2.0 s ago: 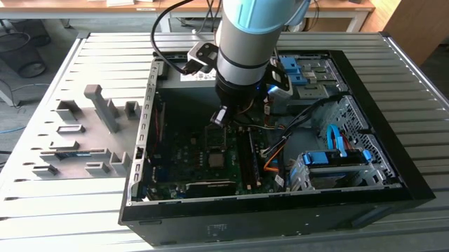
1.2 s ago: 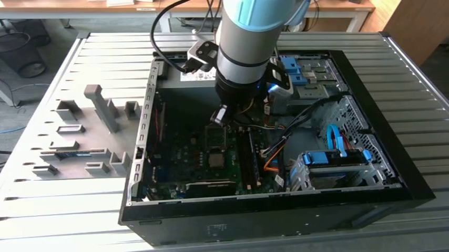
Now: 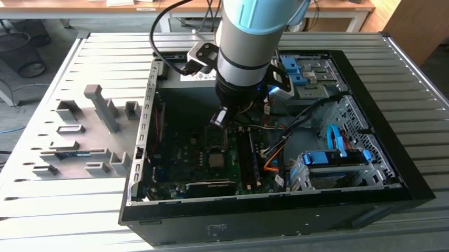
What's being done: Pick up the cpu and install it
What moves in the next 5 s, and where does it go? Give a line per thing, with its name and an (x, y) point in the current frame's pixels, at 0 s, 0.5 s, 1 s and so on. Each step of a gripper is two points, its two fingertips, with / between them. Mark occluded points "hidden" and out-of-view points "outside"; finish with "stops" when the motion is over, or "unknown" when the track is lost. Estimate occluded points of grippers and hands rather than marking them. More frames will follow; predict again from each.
metal CPU socket load plate: (215, 137) (215, 138) (215, 139) (215, 141) (215, 142) (215, 143) (216, 147) (216, 160) stops
gripper: (228, 121)/(228, 122) (228, 124)/(228, 124) (228, 126)/(228, 126) (228, 129)/(228, 129) (228, 130)/(228, 130) (228, 132)/(228, 132) (229, 134)/(228, 134) (229, 136)/(229, 136) (228, 137)/(228, 137) (228, 139)/(228, 139) (229, 141)/(229, 141)

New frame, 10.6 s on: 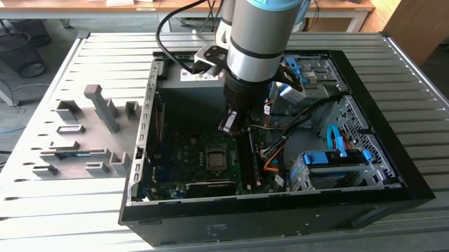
gripper: (234, 136)/(234, 136) (238, 133)/(238, 133) (238, 128)/(238, 128) (237, 124)/(237, 124) (237, 123)/(237, 123) (232, 126)/(232, 126) (232, 127)/(232, 127) (232, 129)/(232, 129) (231, 133)/(231, 133) (231, 136)/(231, 136) (231, 139)/(231, 139)

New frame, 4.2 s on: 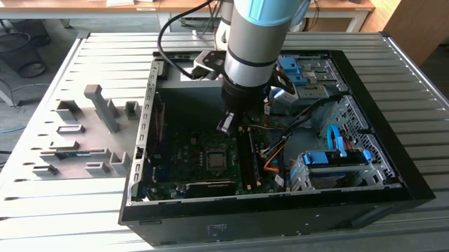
thin metal socket lever: (227, 139) (227, 141) (227, 143) (227, 144) (227, 144) (227, 145) (227, 146) (227, 147) stops
gripper: (231, 134)/(231, 134) (231, 137)/(231, 137) (231, 140)/(231, 140) (231, 142)/(231, 142) (231, 144)/(231, 144) (231, 145)/(231, 145) (230, 146)/(230, 146) (228, 147)/(228, 147) (227, 148)/(227, 148) stops

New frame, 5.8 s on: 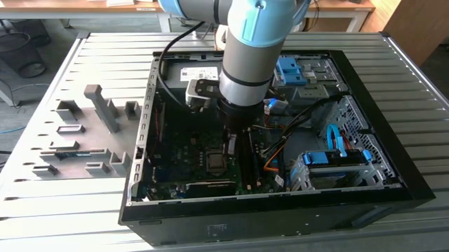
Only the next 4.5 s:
thin metal socket lever: (228, 152) (228, 153) (228, 154) (228, 155) (228, 156) (228, 157) (229, 159) stops
gripper: (227, 154)/(227, 154) (227, 155)/(227, 156) (227, 157)/(227, 157) (228, 159)/(228, 159) (228, 161)/(228, 161) (228, 163)/(228, 163) (228, 166)/(228, 166) (229, 169)/(229, 169) stops

